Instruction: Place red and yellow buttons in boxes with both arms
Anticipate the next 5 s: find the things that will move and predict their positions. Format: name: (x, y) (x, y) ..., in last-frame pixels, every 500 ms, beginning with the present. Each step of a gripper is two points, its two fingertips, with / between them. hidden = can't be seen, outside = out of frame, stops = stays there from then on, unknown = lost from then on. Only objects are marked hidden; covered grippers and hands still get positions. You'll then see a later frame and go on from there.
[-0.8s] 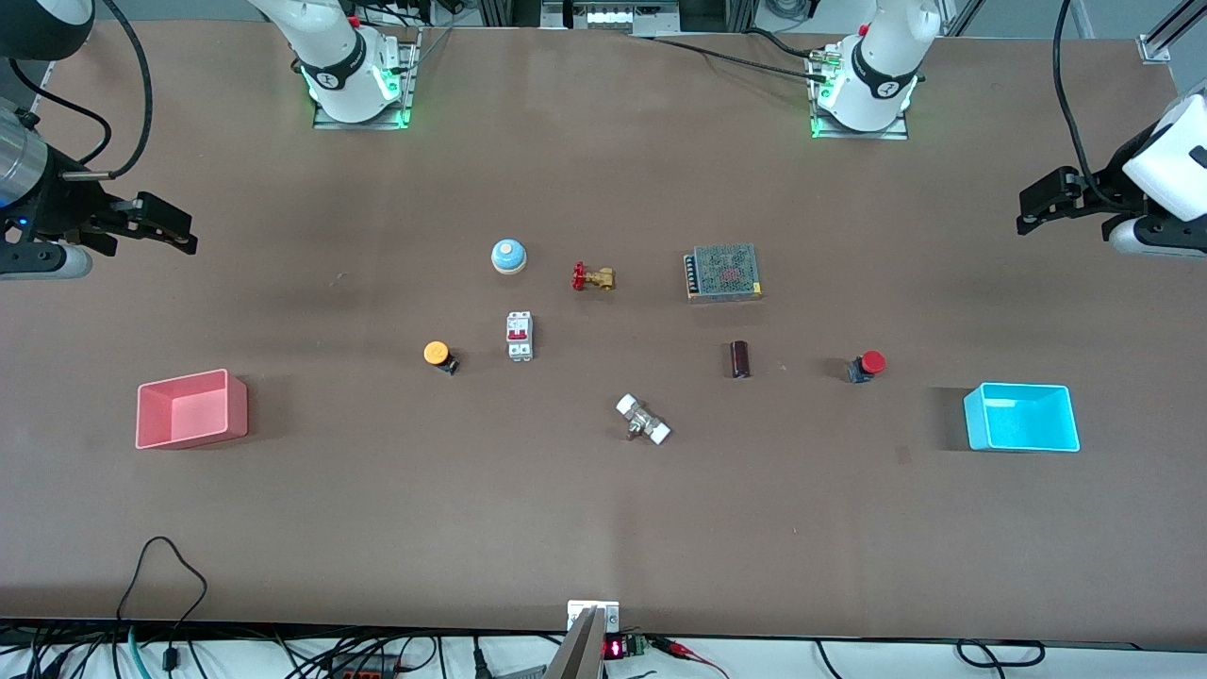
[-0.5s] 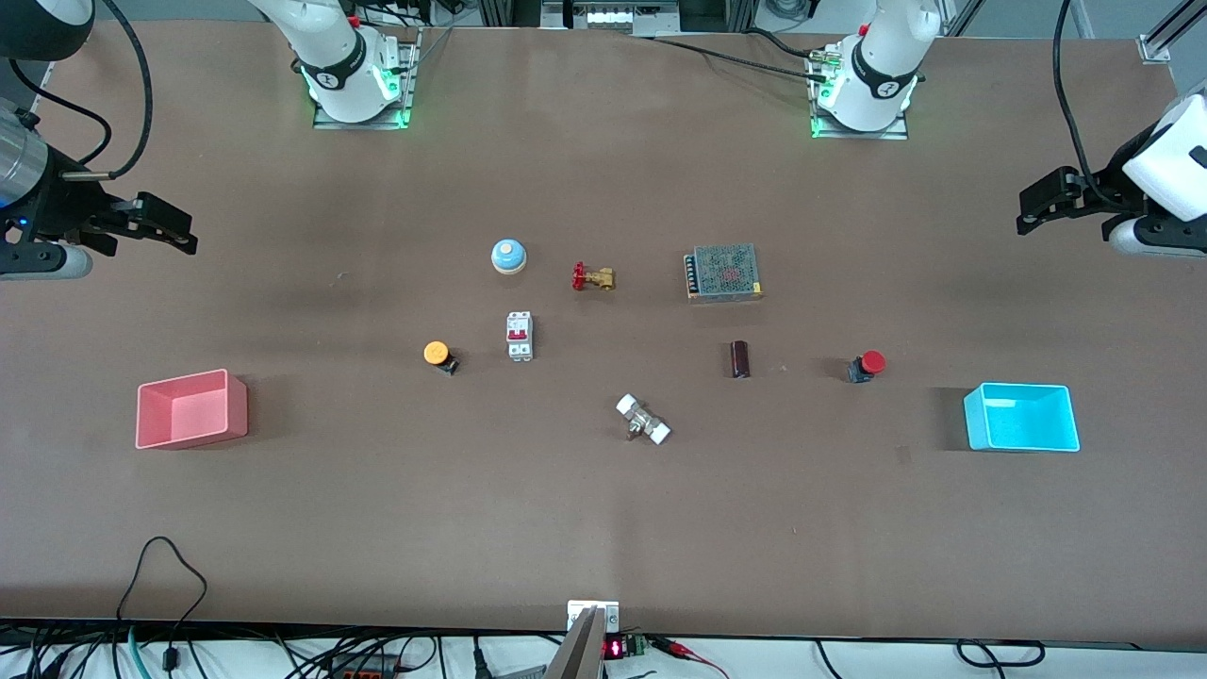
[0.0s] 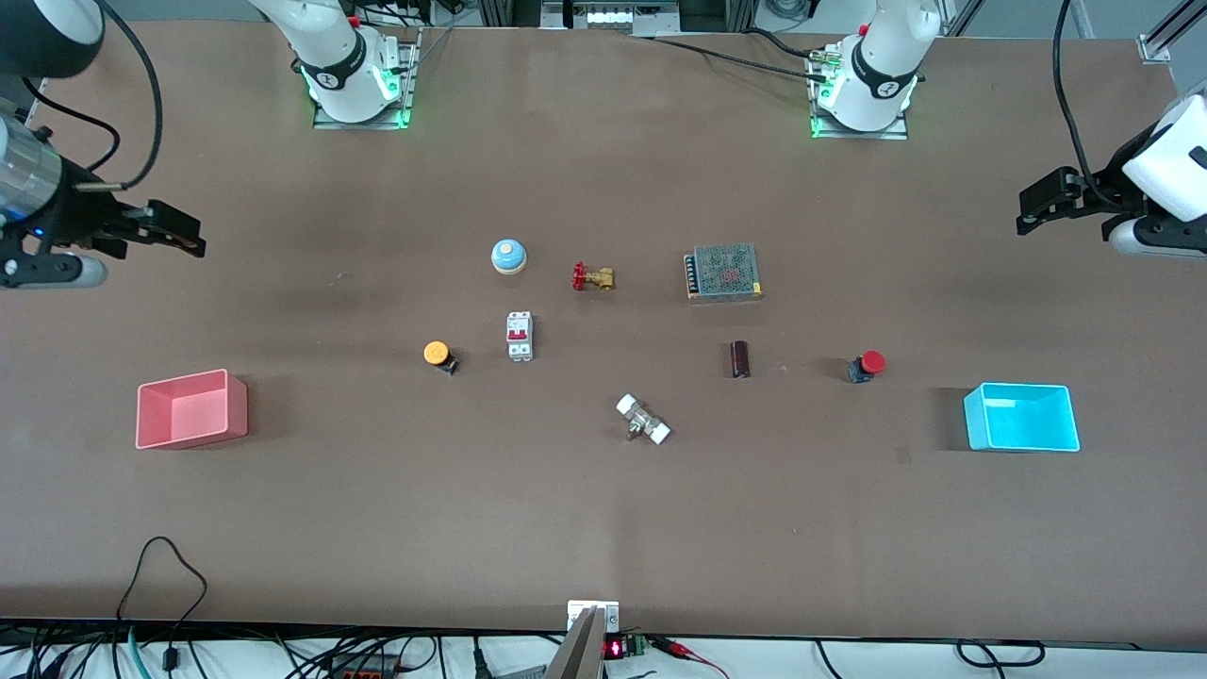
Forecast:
yellow push button: (439, 356) (439, 356) (439, 356) (439, 356) (439, 356) (439, 356) (439, 356) (439, 356) (439, 356) (325, 347) (219, 367)
red push button: (866, 366) (866, 366) (866, 366) (866, 366) (866, 366) (866, 366) (866, 366) (922, 386) (1031, 416) stops
robot's left gripper: (1021, 228)/(1099, 235) (1010, 239)/(1086, 245) (957, 289)/(1025, 298) (886, 359)/(944, 362) (857, 373)/(908, 376) (838, 370)/(885, 371) (850, 376)/(869, 376) (902, 392)/(924, 393) (1019, 424)/(1043, 426) (1018, 423)/(1040, 424) (1007, 420)/(1028, 420)
robot's right gripper: (127, 252)/(199, 250) (209, 289)/(272, 289) (318, 309)/(374, 317) (362, 320)/(411, 335) (392, 334)/(438, 349) (402, 344)/(447, 358) (411, 346)/(456, 359) (425, 353)/(451, 361) (429, 355)/(447, 361) (322, 353)/(345, 354) (176, 355)/(200, 350)

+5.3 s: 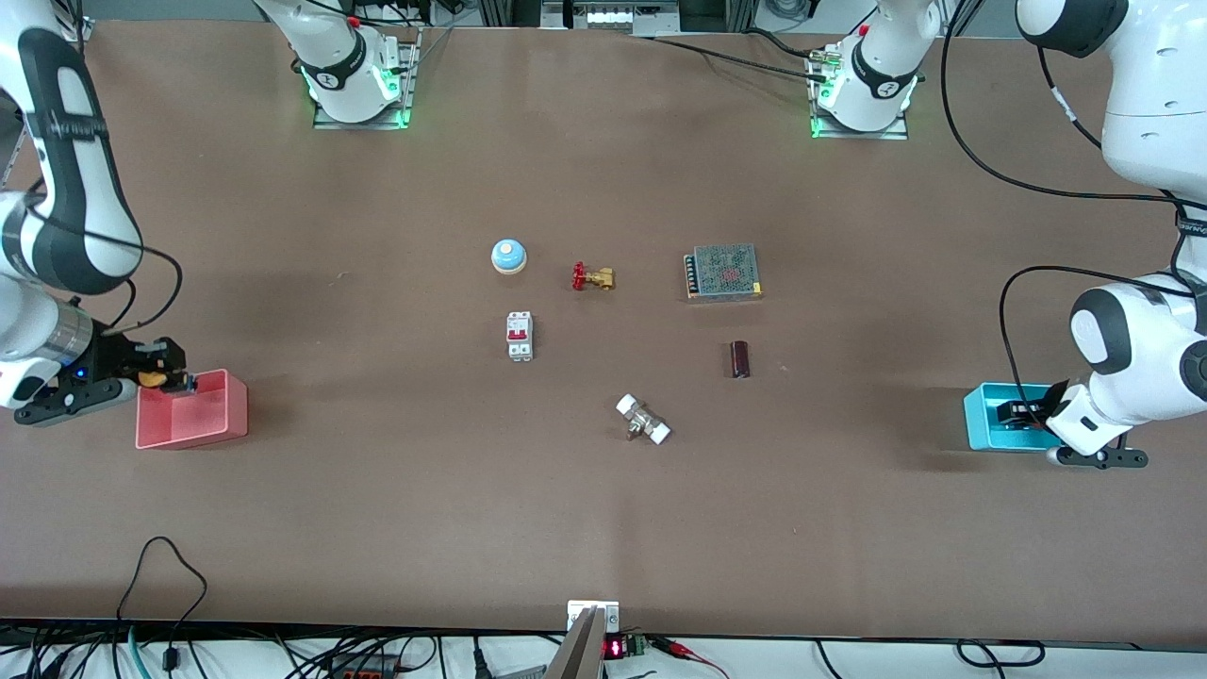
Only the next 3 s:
yellow push button: (162, 381) (167, 398) (175, 406) (184, 407) stops
robot's left gripper: (1005, 421)/(1026, 421) (1006, 422)/(1057, 424) (1032, 398)/(1088, 403) (1041, 359)/(1106, 358) (1003, 305)/(1081, 307) (993, 276)/(1068, 283) (995, 261)/(1070, 269)
robot's right gripper: (158, 383)/(180, 376) (160, 404)/(182, 398) (168, 414)/(191, 409) (175, 415)/(200, 408) (167, 416)/(208, 406) (145, 395)/(200, 380) (111, 303)/(181, 294)

